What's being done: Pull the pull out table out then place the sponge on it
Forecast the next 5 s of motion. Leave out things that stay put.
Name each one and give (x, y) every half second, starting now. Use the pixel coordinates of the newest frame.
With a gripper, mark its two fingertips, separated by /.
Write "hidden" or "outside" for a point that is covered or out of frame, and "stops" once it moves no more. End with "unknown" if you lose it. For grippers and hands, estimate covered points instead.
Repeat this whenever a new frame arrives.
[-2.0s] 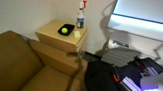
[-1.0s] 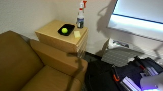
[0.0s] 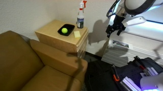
gripper: (117, 34)/(108, 37) (115, 36)/(106, 37) (99, 34)/(91, 32) (95, 37)/(87, 34) (95, 43)/(88, 40) (93, 41)/(88, 37) (90, 39)/(85, 35) (90, 40)/(84, 36) (89, 42)/(84, 38) (88, 42)/(83, 38) (88, 41)/(82, 38)

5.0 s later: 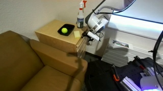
wooden pull-out table: (70, 35) (77, 37) (84, 39) (90, 41) (94, 42) (97, 42) stops
gripper: (88, 41)/(82, 38) (92, 40)/(86, 38) (102, 43)/(96, 39) (114, 46)/(108, 42) (119, 48)/(112, 43) (113, 41)/(106, 37) (105, 38)/(96, 34) (95, 44)/(87, 43) (93, 40)/(85, 41) (93, 41)/(85, 43) (83, 29)/(75, 29)

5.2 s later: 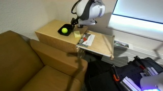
yellow sponge: (77, 34) (77, 34) (77, 34) (76, 35) (75, 35) (75, 35) (77, 35) (82, 36) (92, 40) (103, 45) (101, 44)
gripper: (81, 27)/(73, 27) (82, 28)/(74, 28) (84, 34)/(76, 34) (83, 36)/(76, 36) (79, 35)/(72, 36) (78, 36)/(71, 36) (79, 36)/(74, 36) (83, 35)/(82, 35) (94, 39)/(94, 39) (105, 45)/(105, 45) (103, 45)/(101, 45)

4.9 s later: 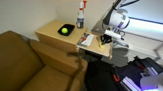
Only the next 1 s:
gripper: (103, 45)/(102, 45) (107, 45)/(101, 44) (109, 37)/(100, 35)

